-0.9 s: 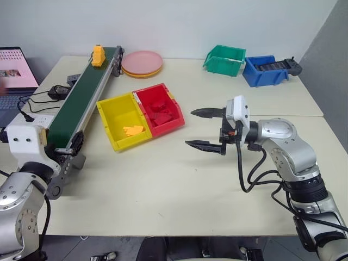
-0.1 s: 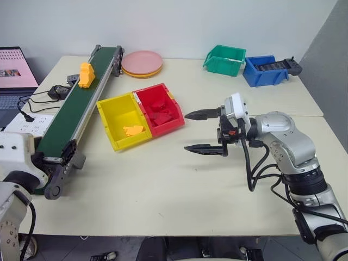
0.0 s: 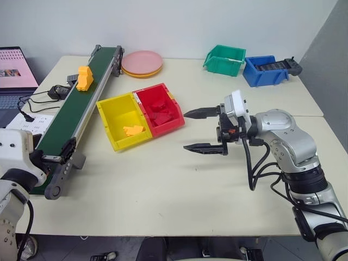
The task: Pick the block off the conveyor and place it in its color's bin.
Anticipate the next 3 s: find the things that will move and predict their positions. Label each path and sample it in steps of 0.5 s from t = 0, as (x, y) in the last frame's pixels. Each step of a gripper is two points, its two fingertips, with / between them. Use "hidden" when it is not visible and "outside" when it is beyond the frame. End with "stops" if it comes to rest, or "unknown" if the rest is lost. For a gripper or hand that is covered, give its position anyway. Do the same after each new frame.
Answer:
yellow-orange toy block: (85, 79) (76, 94) (64, 113) (55, 132) (46, 152) (90, 115) (115, 126)
left gripper: (41, 134)/(75, 138) (41, 138)/(75, 141) (38, 139)/(69, 140) (39, 142)/(63, 143) (40, 145)/(58, 145) (84, 112)/(101, 112) (105, 103)/(122, 106)
right gripper: (183, 115)/(183, 147) (183, 120)/(184, 153) (181, 124)/(183, 157) (181, 126)/(184, 159) (181, 127)/(184, 162) (190, 116)/(189, 149) (197, 115)/(195, 147)

